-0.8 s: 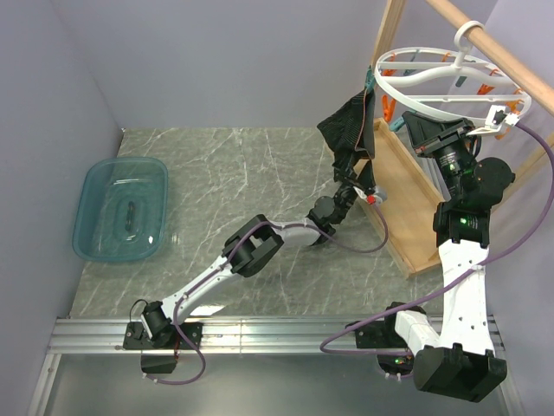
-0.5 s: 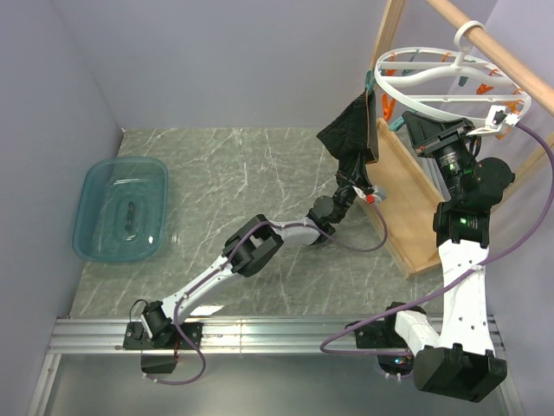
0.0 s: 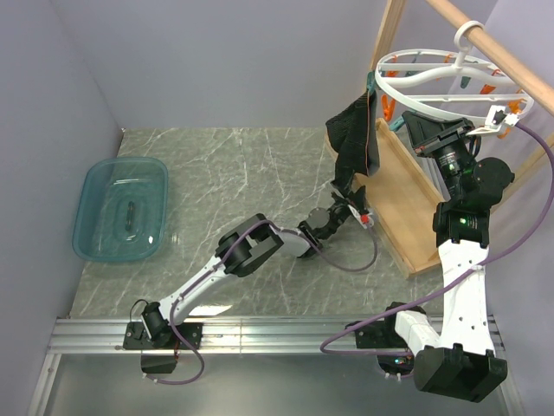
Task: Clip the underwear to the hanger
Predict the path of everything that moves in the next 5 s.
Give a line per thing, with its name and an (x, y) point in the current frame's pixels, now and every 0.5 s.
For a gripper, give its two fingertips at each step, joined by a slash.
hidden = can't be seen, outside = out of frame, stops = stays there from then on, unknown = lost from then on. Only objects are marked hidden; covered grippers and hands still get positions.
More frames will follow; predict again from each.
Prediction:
black striped underwear: (354, 139) (354, 139) (352, 137) (348, 133) (347, 132) (345, 132) (339, 134) (347, 138) (350, 149) (360, 139) (367, 143)
robot's left gripper: (354, 172)/(365, 187) (362, 163)/(379, 181) (359, 159)/(376, 174) (352, 149)/(371, 163) (349, 148)/(367, 164) (344, 144)/(363, 159) (334, 132)/(350, 139) (330, 139)/(330, 139) (350, 136)/(350, 136) (375, 102)/(375, 102) (376, 118)/(376, 118)

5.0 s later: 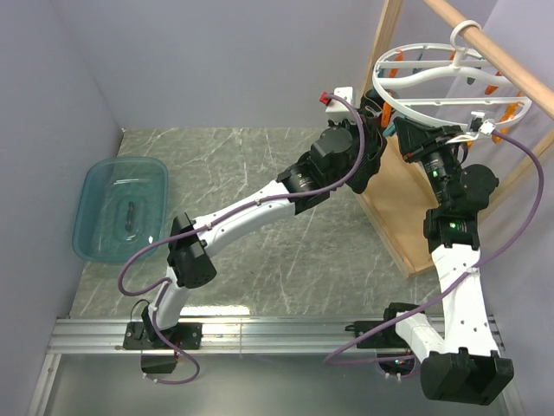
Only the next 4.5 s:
black striped underwear: (367, 143) (366, 145) (366, 144) (367, 144) (368, 145) (372, 144) (379, 149) stops
white round clip hanger: (452, 85) (451, 87) (454, 87) (456, 87) (455, 87) (452, 84) (453, 82) (459, 80) stops
robot's left gripper: (376, 118)/(376, 118) (378, 115)/(378, 115) (380, 115)/(380, 115) (384, 113)/(384, 113) (385, 115)/(385, 115) (388, 115)/(388, 115) (389, 122)/(393, 122) (347, 148)/(378, 153) (254, 142)/(281, 142) (186, 201)/(213, 199)
robot's right gripper: (397, 118)/(399, 118) (394, 120)/(397, 120) (393, 123)/(395, 123) (394, 125)/(397, 125) (393, 127)/(398, 126) (368, 144)/(385, 138) (370, 161)/(393, 152) (374, 184)/(400, 177) (357, 196)/(381, 186) (330, 229)/(348, 213)

